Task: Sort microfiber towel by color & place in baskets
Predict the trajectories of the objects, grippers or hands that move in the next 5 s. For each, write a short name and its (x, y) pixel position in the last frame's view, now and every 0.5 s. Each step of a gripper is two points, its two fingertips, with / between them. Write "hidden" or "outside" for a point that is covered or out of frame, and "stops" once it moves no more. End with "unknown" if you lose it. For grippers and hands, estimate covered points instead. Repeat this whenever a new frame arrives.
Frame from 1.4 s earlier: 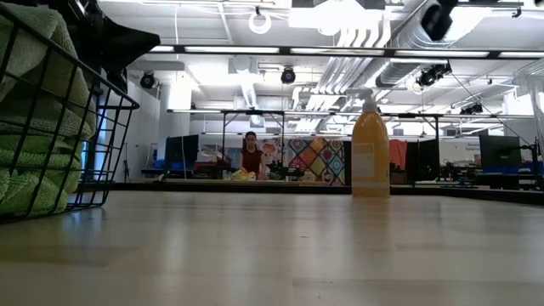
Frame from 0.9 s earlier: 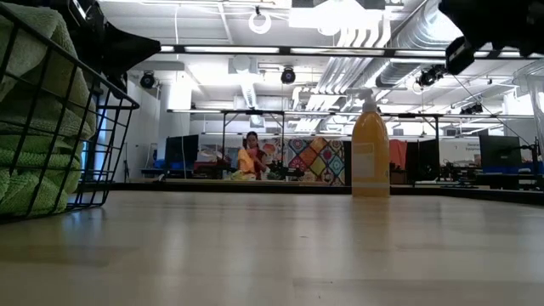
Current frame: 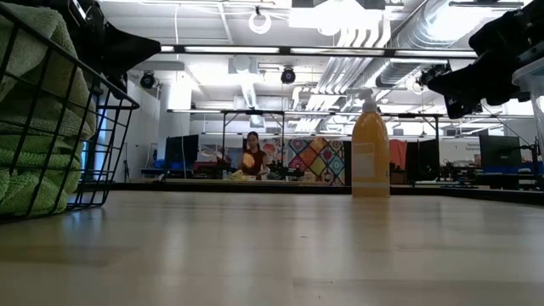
robot's left gripper: (162, 47)/(162, 47) (155, 43)/(154, 43) (139, 27)/(139, 27) (140, 33)/(140, 33) (140, 33)/(140, 33) (141, 35)/(141, 35) (142, 71)/(142, 71) stops
robot's right gripper: (427, 85)/(427, 85) (430, 70)/(430, 70) stops

